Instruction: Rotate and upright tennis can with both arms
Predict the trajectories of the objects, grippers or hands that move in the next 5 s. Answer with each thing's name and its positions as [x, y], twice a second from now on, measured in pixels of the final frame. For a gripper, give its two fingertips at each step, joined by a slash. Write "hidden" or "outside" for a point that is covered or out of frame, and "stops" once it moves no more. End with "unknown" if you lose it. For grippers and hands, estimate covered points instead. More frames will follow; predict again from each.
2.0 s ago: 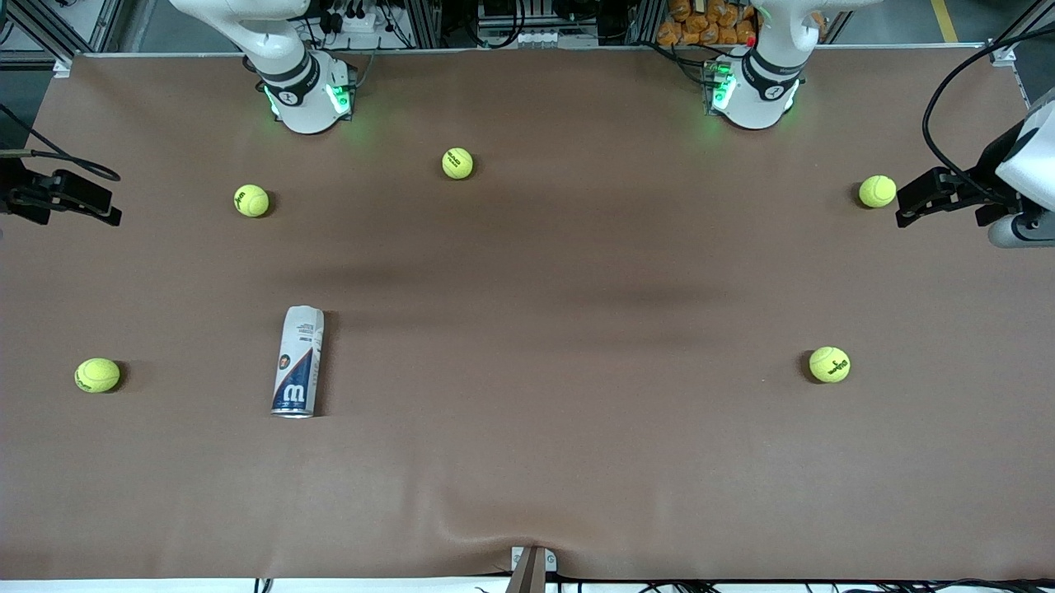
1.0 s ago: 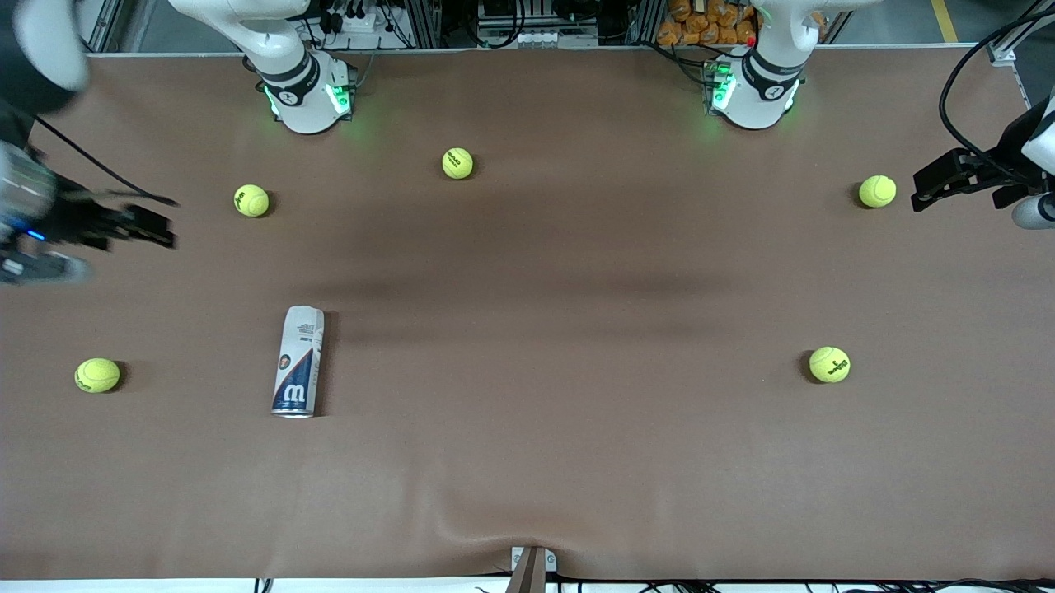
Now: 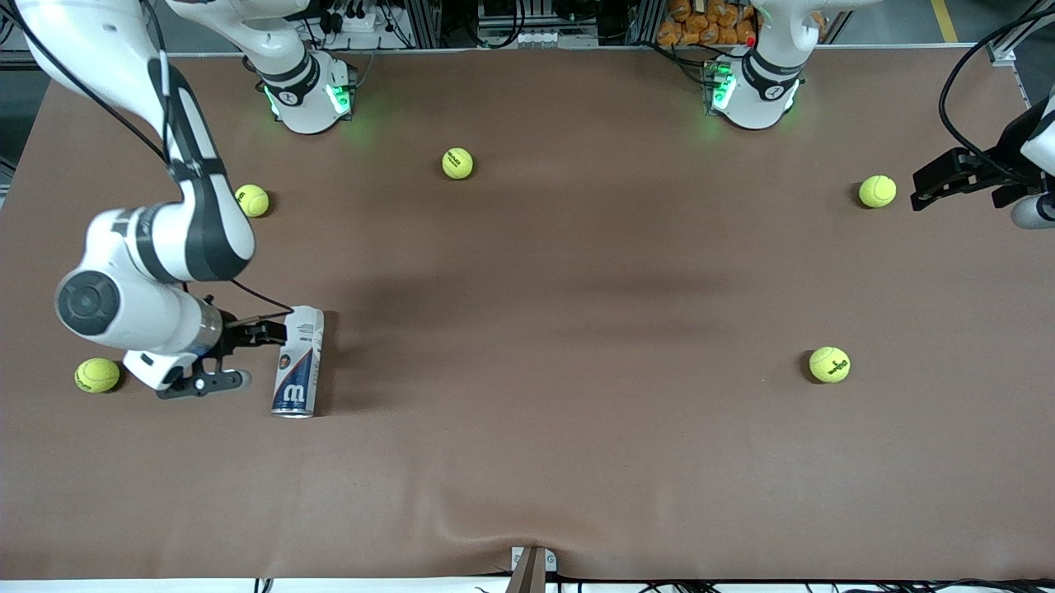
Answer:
white and blue tennis can: [298, 361] [298, 361] [298, 361] [298, 361] [296, 380] [382, 375] [494, 333] [516, 320] stops
robot's left gripper: [917, 205]/[991, 201] [916, 205]/[991, 201] [912, 207]/[986, 204] [910, 210]/[983, 207] [909, 211]/[982, 207] [914, 211]/[987, 207] [904, 220]/[972, 216] [833, 255]/[886, 254] [760, 286]/[797, 283] [670, 317]/[692, 304] [607, 323]/[622, 304]
robot's right gripper: [233, 350]/[282, 342] [255, 366]/[300, 357] [273, 365]/[315, 358] [284, 359]/[316, 354] [283, 384]/[303, 372] [377, 395]/[387, 371] [513, 335]/[509, 312] [517, 335]/[512, 303] [518, 341]/[513, 300] [418, 376]/[435, 330] [227, 420]/[275, 378]

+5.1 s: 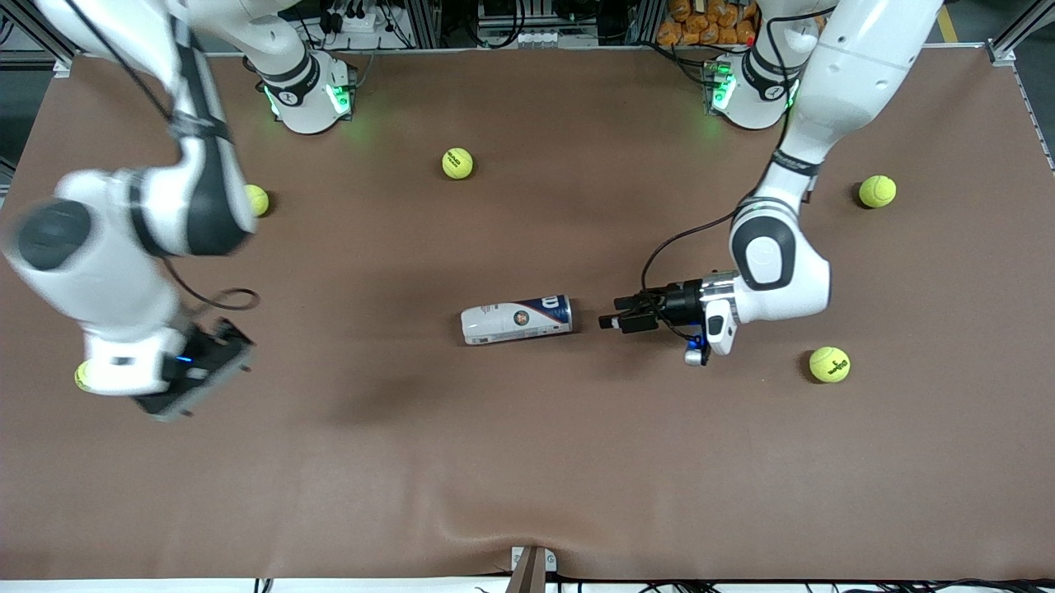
white and blue tennis can: [518, 321] [518, 321] [518, 321] [519, 324] [535, 322] [551, 314] [532, 297] stops
robot's left gripper: [600, 324]/[614, 306] [583, 325]/[591, 312] [560, 319]/[566, 310] [547, 324]/[547, 323] [566, 327]/[567, 326] [551, 309]/[553, 309] [520, 284]/[522, 284] [509, 285]/[522, 286] [487, 282]/[537, 288] [599, 288]/[663, 285] [778, 271]/[848, 262]
robot's right gripper: [186, 409]/[239, 369] [82, 286]/[149, 265] [72, 216]/[138, 214] [49, 208]/[114, 212] [53, 209]/[118, 212] stops

